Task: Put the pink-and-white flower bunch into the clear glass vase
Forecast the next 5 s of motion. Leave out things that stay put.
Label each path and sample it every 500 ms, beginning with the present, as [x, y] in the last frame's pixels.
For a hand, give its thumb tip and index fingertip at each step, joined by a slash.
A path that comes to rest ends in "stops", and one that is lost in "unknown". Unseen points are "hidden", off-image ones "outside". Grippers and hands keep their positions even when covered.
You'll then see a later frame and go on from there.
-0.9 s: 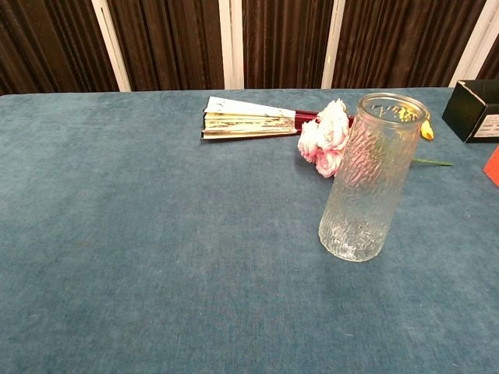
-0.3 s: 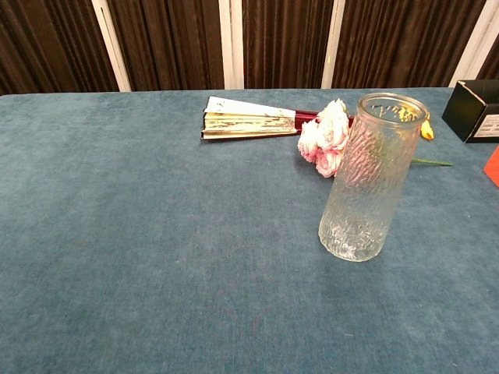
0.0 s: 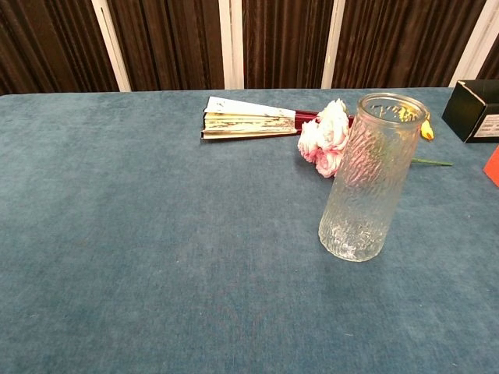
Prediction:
pink-and-white flower bunch: [359, 146] [359, 146] [359, 146] [359, 146] [359, 146] [359, 146] [356, 147] [352, 136] [351, 89] [379, 19] [379, 13]
right robot hand: outside outside [481, 180]/[475, 97] [413, 165]/[401, 97] [385, 163]/[371, 109] [365, 161]/[348, 118] [360, 156]/[344, 124] [352, 140]/[340, 113] [342, 100]/[348, 73] outside outside

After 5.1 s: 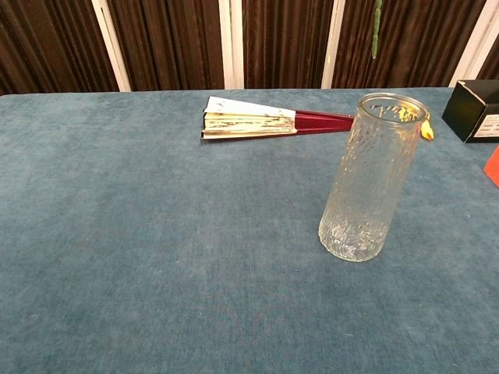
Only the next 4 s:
pink-and-white flower bunch: [377, 16] [374, 17] [394, 19] [402, 23] [395, 38] [387, 59] [387, 68] [392, 69] [393, 69]
right robot hand: outside outside outside outside outside [372, 11]/[389, 23] [379, 27]/[397, 33] [431, 29]/[445, 23] [479, 34]/[491, 11]

